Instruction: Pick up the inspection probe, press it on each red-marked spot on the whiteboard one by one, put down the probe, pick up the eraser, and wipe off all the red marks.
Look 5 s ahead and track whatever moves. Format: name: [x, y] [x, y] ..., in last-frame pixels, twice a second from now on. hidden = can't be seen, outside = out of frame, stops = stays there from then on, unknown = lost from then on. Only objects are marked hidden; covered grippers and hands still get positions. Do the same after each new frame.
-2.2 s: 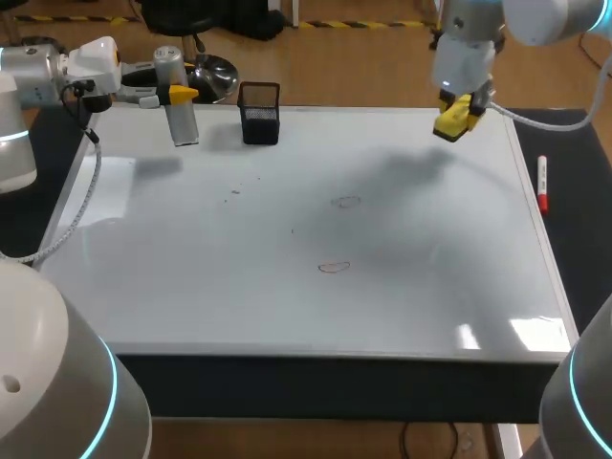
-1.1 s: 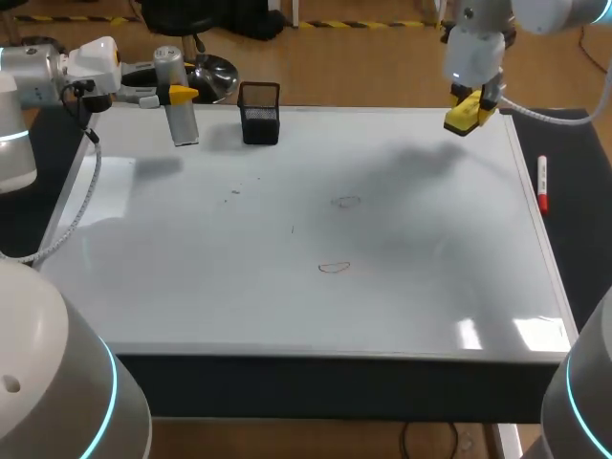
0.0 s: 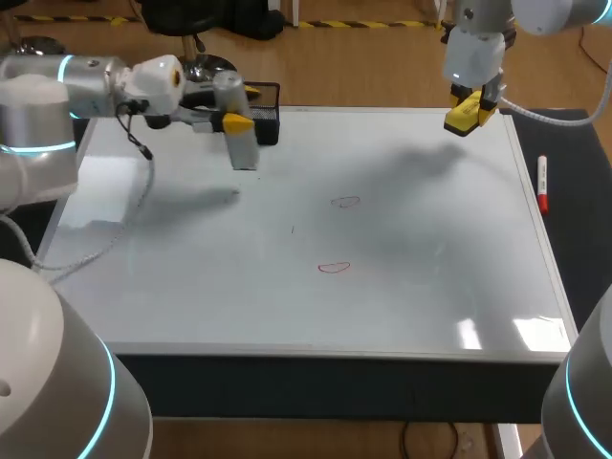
silver cylindrical inspection probe: [236, 120] [298, 141] [342, 151] [347, 153] [348, 159] [347, 155] [340, 141] [314, 128] [259, 114] [219, 114] [182, 117]
robot's left gripper: [248, 104] [313, 126] [359, 137] [364, 140] [365, 147] [365, 146] [364, 136] [335, 112] [276, 99] [207, 94] [167, 101]

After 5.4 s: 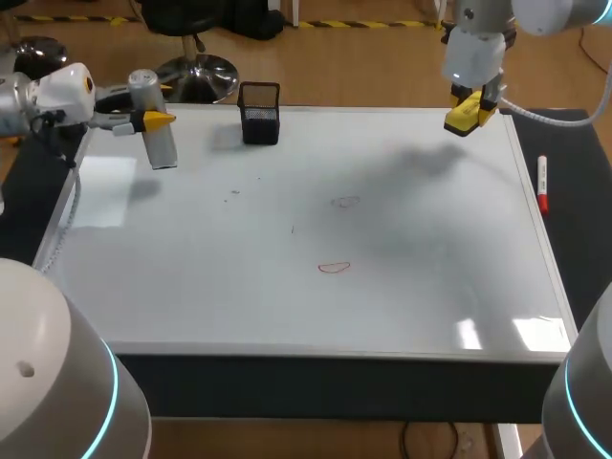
yellow whiteboard eraser: [468, 113] [429, 136] [391, 159] [346, 183] [331, 192] [323, 200] [327, 206] [341, 205] [361, 206] [371, 203] [387, 176]
robot's right gripper: [471, 115] [462, 124] [412, 148] [349, 182] [328, 193] [325, 200] [329, 206] [344, 206] [364, 205] [375, 205] [386, 173]

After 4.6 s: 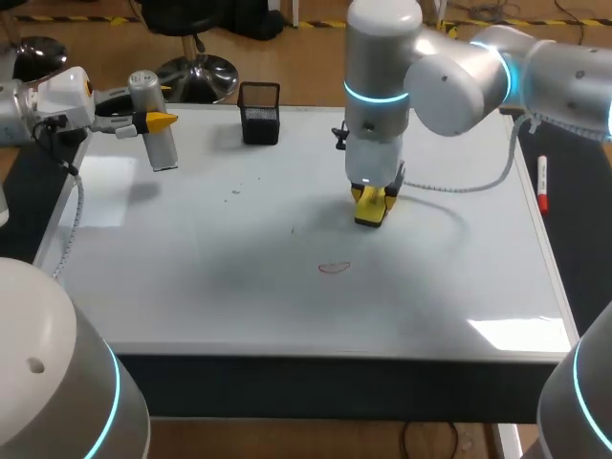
silver cylindrical inspection probe: [153, 120] [153, 120] [153, 120] [153, 120] [153, 120] [153, 120] [190, 150] [244, 181] [296, 206] [320, 220] [328, 226]
yellow whiteboard eraser: [373, 203] [391, 169] [441, 149] [466, 142] stops
robot's left gripper: [166, 102] [166, 102] [166, 102] [166, 102] [166, 102] [166, 102] [203, 132] [262, 169] [317, 196] [340, 212] [345, 216]
robot's right gripper: [375, 201] [395, 168] [444, 148] [469, 142] stops

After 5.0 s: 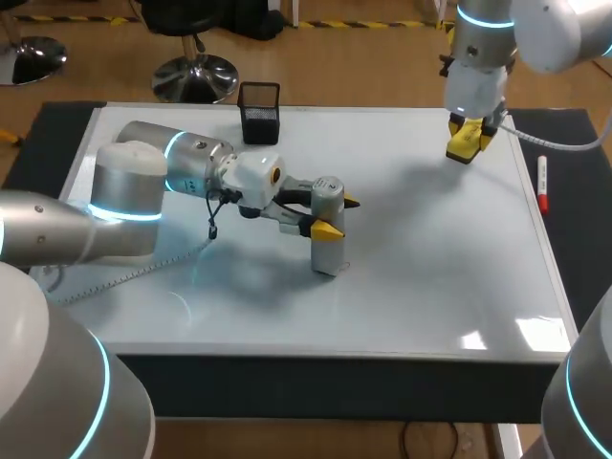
silver cylindrical inspection probe: [328, 226] [327, 224] [295, 189] [225, 154] [174, 134] [157, 130] stops
yellow whiteboard eraser: [468, 140] [468, 140] [468, 140] [468, 140] [468, 140] [467, 140] [467, 141] [431, 162] [385, 199] [338, 244] [310, 260]
robot's left gripper: [345, 216] [344, 215] [313, 181] [241, 143] [183, 117] [169, 115] stops
robot's right gripper: [471, 140] [471, 140] [471, 140] [471, 140] [471, 140] [471, 140] [471, 140] [436, 157] [388, 198] [341, 243] [311, 260]

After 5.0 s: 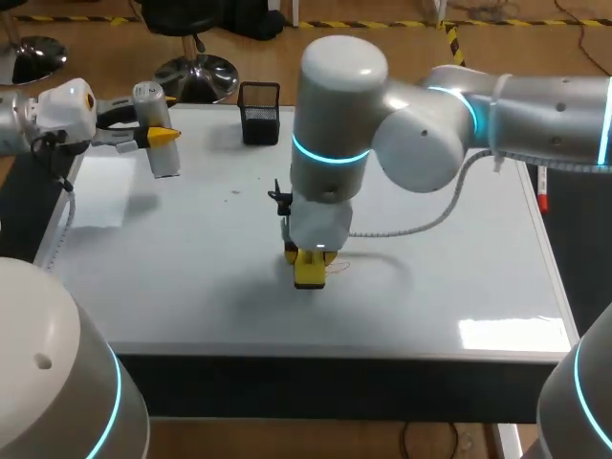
yellow whiteboard eraser: [310, 260] [318, 261] [326, 262] [340, 261] [361, 255] [374, 236] [379, 224] [383, 212] [386, 197] [380, 170] [370, 142]
robot's right gripper: [311, 260] [311, 266] [320, 268] [343, 261] [362, 259] [379, 233] [389, 219] [389, 219] [388, 197] [381, 166] [370, 142]

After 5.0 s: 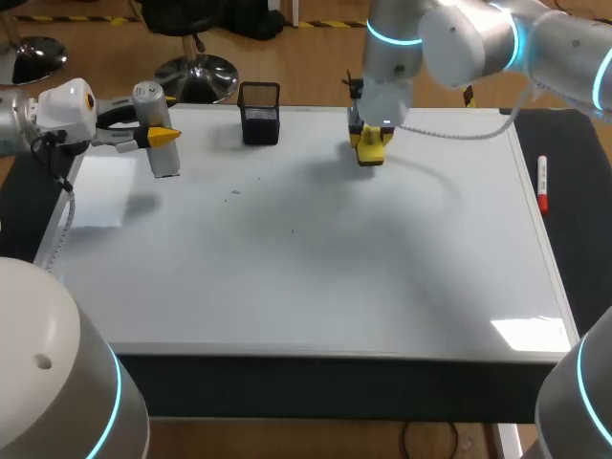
silver cylindrical inspection probe: [157, 130] [157, 130] [157, 130] [157, 130] [157, 130] [157, 130] [157, 130] [157, 130] [157, 130] [161, 123] [165, 114]
yellow whiteboard eraser: [370, 142] [348, 128] [340, 130] stops
robot's right gripper: [370, 142] [348, 129] [341, 131] [341, 127] [365, 107] [395, 77] [417, 55] [427, 43] [436, 47] [436, 53] [437, 53]

